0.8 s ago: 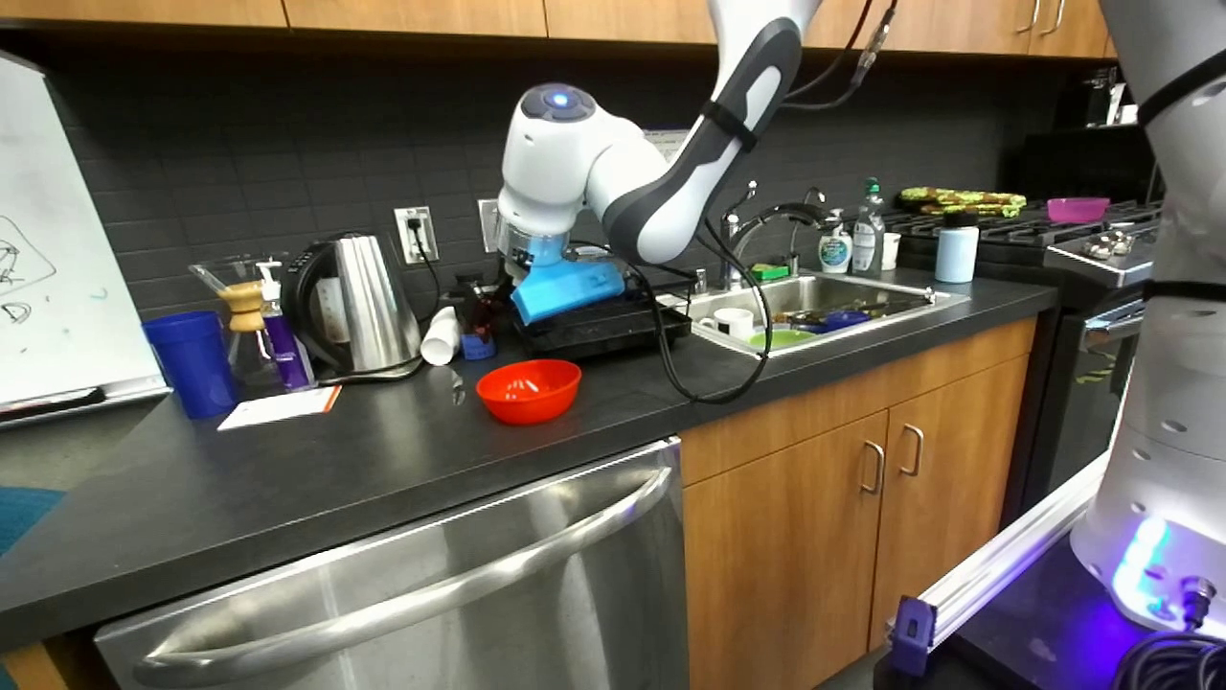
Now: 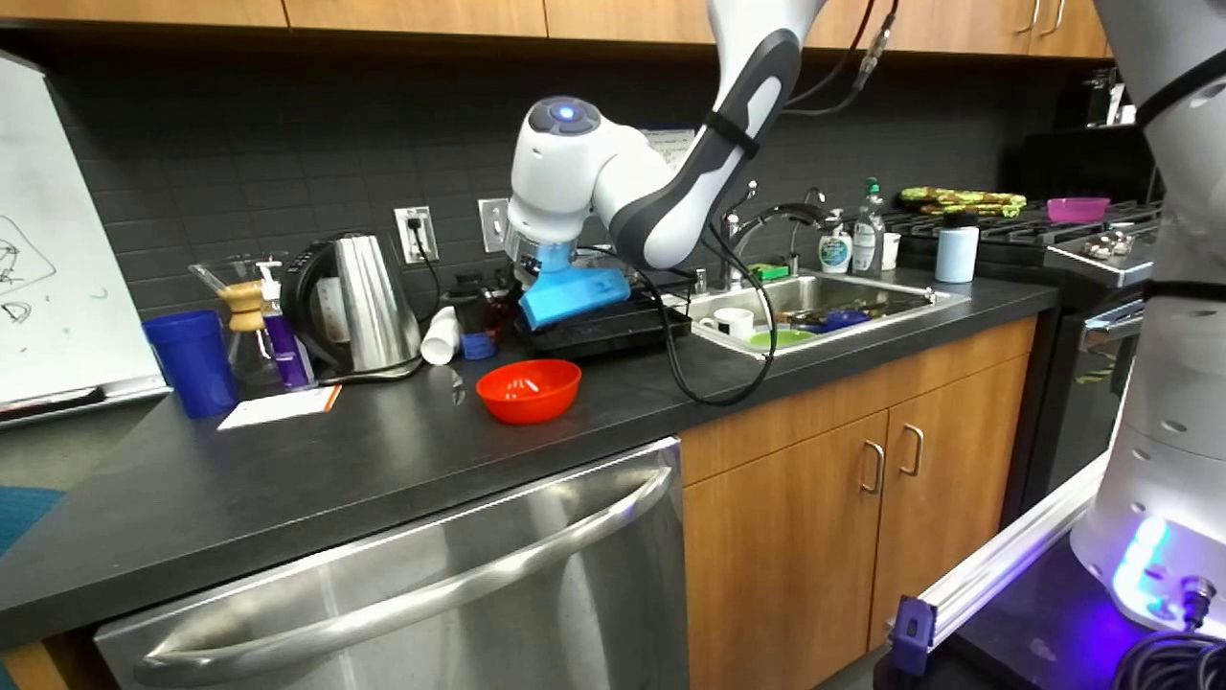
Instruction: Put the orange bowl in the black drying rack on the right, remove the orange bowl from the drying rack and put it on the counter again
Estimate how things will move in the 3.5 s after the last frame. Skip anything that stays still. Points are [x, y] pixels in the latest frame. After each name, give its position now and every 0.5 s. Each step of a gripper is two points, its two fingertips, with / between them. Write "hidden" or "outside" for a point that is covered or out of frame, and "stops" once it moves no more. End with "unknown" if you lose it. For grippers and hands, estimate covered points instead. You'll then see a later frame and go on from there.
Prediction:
gripper: [546, 324]/[495, 341] [554, 324]/[504, 341] [559, 322]/[509, 338] [561, 321]/[511, 338] [563, 321]/[514, 338] [567, 322]/[518, 340] [577, 315]/[525, 330] [594, 307]/[536, 320]

